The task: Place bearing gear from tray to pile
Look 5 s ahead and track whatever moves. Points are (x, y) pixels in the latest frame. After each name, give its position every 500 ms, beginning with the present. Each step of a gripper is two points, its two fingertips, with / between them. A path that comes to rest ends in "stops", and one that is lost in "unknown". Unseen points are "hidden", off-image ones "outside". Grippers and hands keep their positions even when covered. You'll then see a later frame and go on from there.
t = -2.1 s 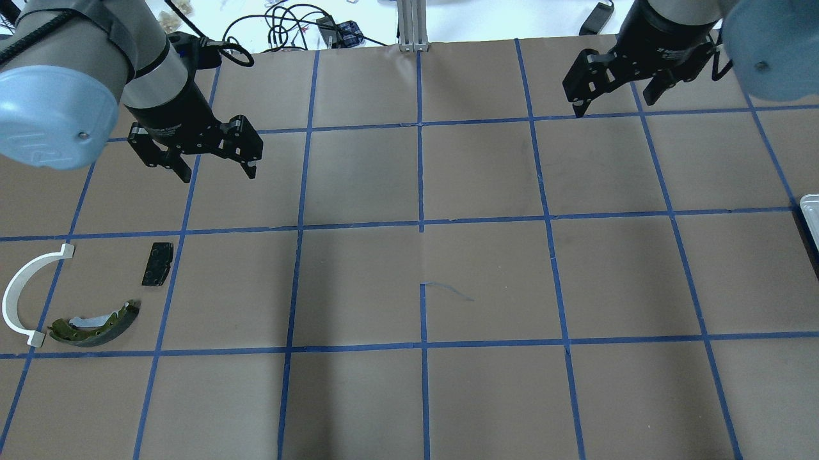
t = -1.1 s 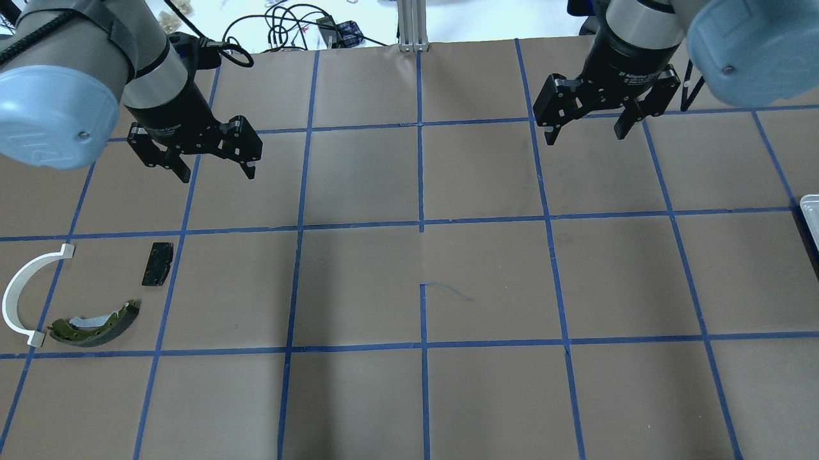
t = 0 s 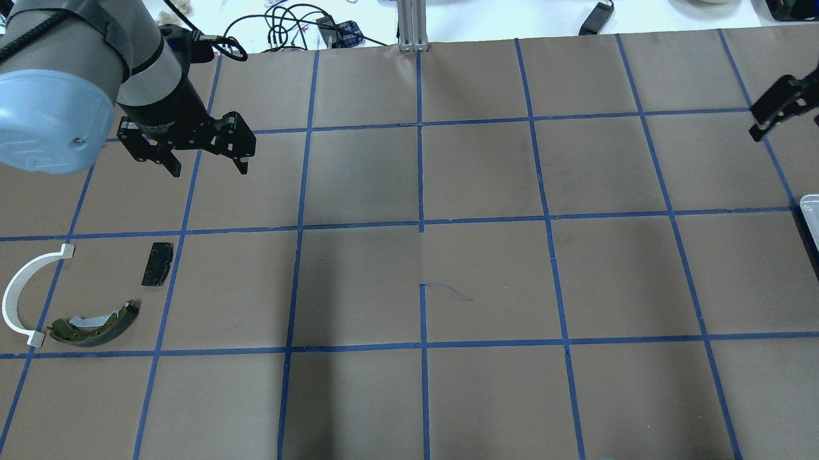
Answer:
robot's right gripper: (759, 131)/outside outside outside outside outside outside outside outside outside outside (682, 167)/(695, 163)

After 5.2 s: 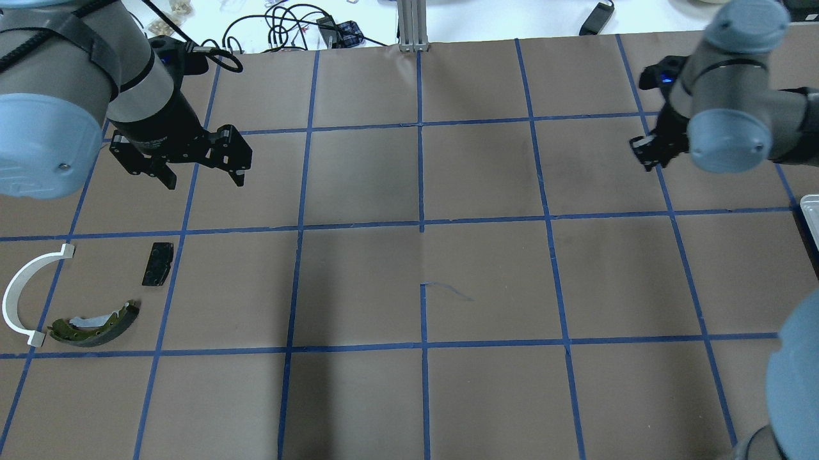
small black bearing gear: hidden hidden hidden (390, 258) (390, 258) (390, 258) (390, 258) (390, 258) (390, 258) (389, 257) (367, 236)
robot's left gripper: (177, 184)/(239, 181) (178, 184)/(240, 181) (179, 185)/(240, 182) (187, 188)/(247, 184) (247, 199)/(303, 195) (332, 217)/(383, 214) (359, 235)/(406, 233) (363, 252)/(406, 251) (373, 259)/(401, 258) (377, 262)/(400, 261) (371, 247)/(382, 247)
robot's right gripper: (602, 170)/(615, 168) (445, 227)/(457, 226) (398, 262)/(411, 261) (412, 214)/(456, 214) (536, 152)/(588, 149) (736, 162)/(793, 162) outside outside outside outside outside

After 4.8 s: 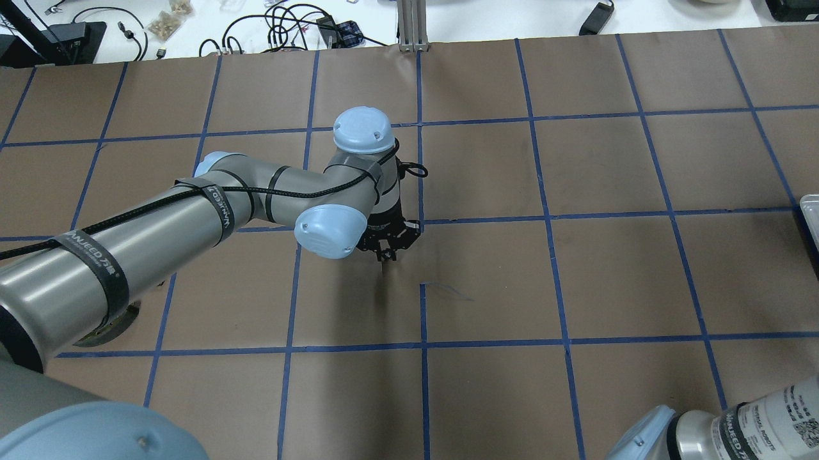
small black bearing gear: (386, 256) (337, 207) (216, 167) (134, 194) (107, 233) (121, 257) (127, 263) stops
small black bearing gear: hidden hidden hidden hidden hidden (457, 210) hidden (401, 264) stops
robot's left gripper: (381, 258)/(392, 257) (338, 214)/(349, 213) (213, 169)/(225, 169) (101, 195)/(112, 196) (95, 235)/(105, 235) (115, 260)/(125, 260) (114, 263)/(128, 263) (87, 245)/(128, 246) (95, 202)/(141, 202) (181, 163)/(231, 161) (294, 182)/(345, 180)
robot's right gripper: outside outside outside (747, 180)/(761, 178) (592, 171)/(605, 169) (454, 216)/(466, 215) (409, 258)/(422, 257) (386, 266)/(407, 265) (425, 199)/(472, 194) (516, 123)/(575, 117) (541, 102)/(607, 94)

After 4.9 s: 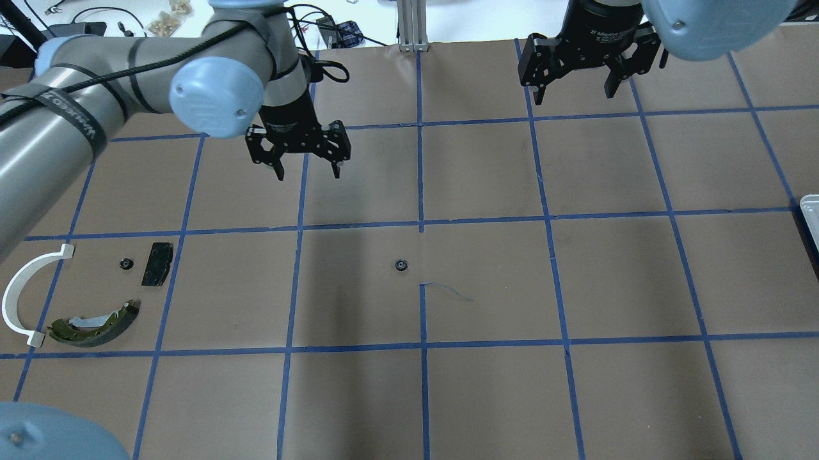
small black bearing gear: (401, 264) (401, 264) (401, 264) (401, 264) (401, 264) (400, 262) (387, 244) (308, 195) (207, 176) (152, 205) (97, 235)
robot's left gripper: (284, 177)/(335, 175) (345, 216)/(393, 211) (368, 252)/(413, 242) (377, 265)/(418, 255) (383, 268)/(418, 259) (394, 270)/(408, 267) (391, 253)/(402, 251) (304, 191)/(316, 189) (182, 176)/(194, 174) (104, 205)/(115, 202) (85, 238)/(95, 236)
robot's right gripper: (540, 102)/(605, 94) (544, 123)/(609, 114) (556, 129)/(623, 120) stops

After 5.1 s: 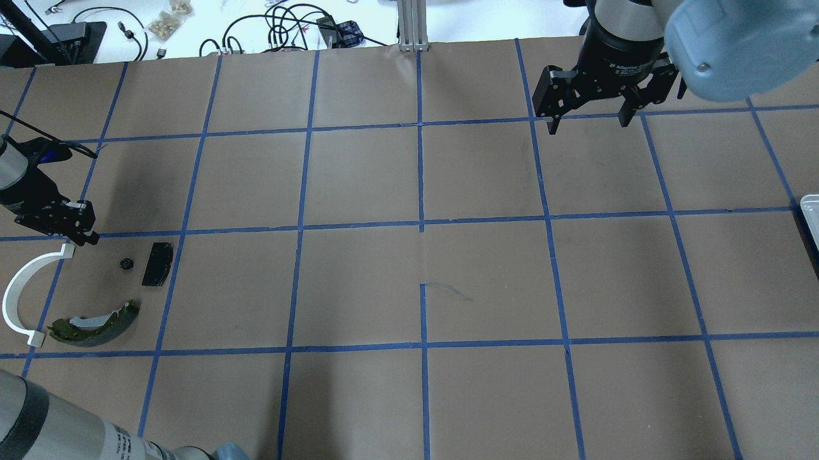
small black bearing gear: (90, 239) (99, 251) (107, 258) (111, 262) stops
robot's left gripper: (85, 241)/(95, 240) (94, 254)/(104, 252) (101, 260)/(111, 259) (104, 266)/(114, 265) (98, 266)/(118, 263) (70, 230)/(114, 226) (63, 154)/(114, 147) (126, 120)/(184, 116) (181, 143)/(242, 144) (183, 175)/(246, 178) (175, 182)/(239, 185)
robot's right gripper: (554, 131)/(620, 123) (554, 131)/(620, 123) (553, 131)/(619, 123) (553, 131)/(619, 123) (553, 131)/(619, 123) (553, 131)/(619, 123) (553, 131)/(620, 122) (563, 123)/(630, 116) (577, 110)/(647, 105) stops

